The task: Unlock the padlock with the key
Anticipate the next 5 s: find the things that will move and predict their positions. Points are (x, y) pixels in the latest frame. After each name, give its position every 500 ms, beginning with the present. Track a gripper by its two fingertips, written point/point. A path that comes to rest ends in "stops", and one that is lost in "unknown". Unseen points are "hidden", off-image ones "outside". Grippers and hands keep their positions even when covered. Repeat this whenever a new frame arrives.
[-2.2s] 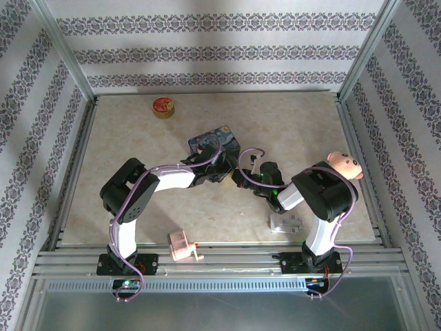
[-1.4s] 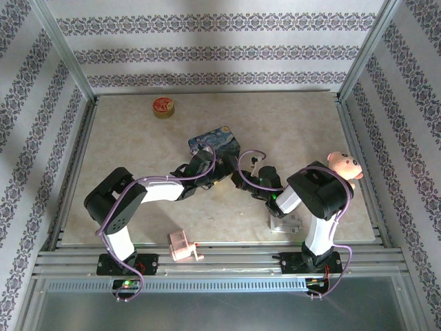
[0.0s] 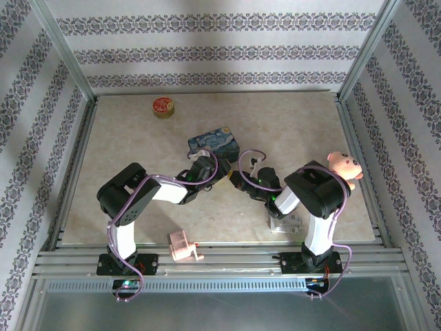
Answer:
robot's left gripper: (221, 170)/(228, 165) (225, 166)/(227, 165) (225, 167)/(227, 166) (226, 169)/(227, 168) (226, 172)/(228, 170) (228, 171)/(229, 170) (229, 172)/(230, 170) (228, 171)/(229, 169) (228, 170)/(230, 169) (224, 177)/(234, 165) (217, 178)/(230, 165)
robot's right gripper: (229, 174)/(229, 174) (228, 173)/(229, 174) (232, 175)/(235, 177) (228, 174)/(233, 173) (226, 184)/(234, 180) (226, 183)/(234, 179) (229, 181)/(234, 178) (230, 178)/(232, 177) (230, 177)/(231, 177) (233, 175)/(233, 175) (228, 178)/(233, 178)

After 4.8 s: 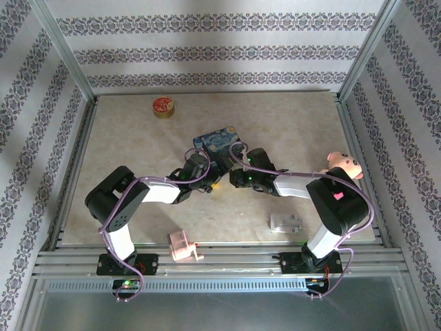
robot's left gripper: (219, 179)/(232, 166) (212, 174)/(226, 162) (193, 165)/(212, 156) (184, 163)/(206, 156) (184, 161)/(206, 156) (183, 161)/(205, 155) (183, 162)/(205, 156) (182, 162)/(204, 156) stops
robot's right gripper: (231, 178)/(233, 178) (228, 177)/(235, 177) (226, 171)/(235, 171) (226, 172)/(233, 172) (227, 170)/(229, 171) (226, 170)/(226, 170) (226, 170)/(226, 170) (225, 168)/(225, 168) (226, 166)/(226, 166) stops

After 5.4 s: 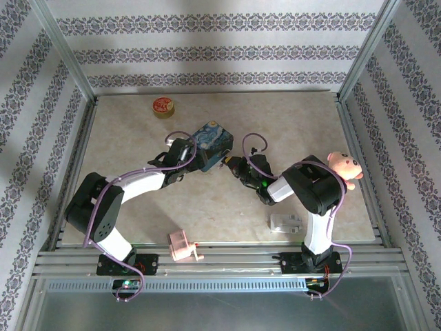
small black padlock: (227, 159) (238, 164) (249, 168) (256, 171) (259, 170) stops
small silver key: (221, 165) (233, 171) (245, 177) (253, 180) (256, 178) (258, 177) stops
robot's left gripper: (181, 164)/(201, 158) (175, 161)/(192, 154) (179, 144)/(196, 135) (193, 135)/(208, 127) (177, 137)/(193, 126) (144, 145)/(162, 134) (114, 160)/(137, 149) (122, 161)/(146, 156) (128, 158)/(152, 157) (135, 159)/(158, 161) (132, 152)/(155, 153)
robot's right gripper: (228, 160)/(228, 160) (238, 163)/(238, 163) (252, 170)/(252, 170) (256, 175)/(256, 175) (260, 170)/(260, 170) (259, 165)/(265, 166) (265, 154)/(278, 157) (275, 149)/(299, 151) (282, 154)/(307, 153) stops

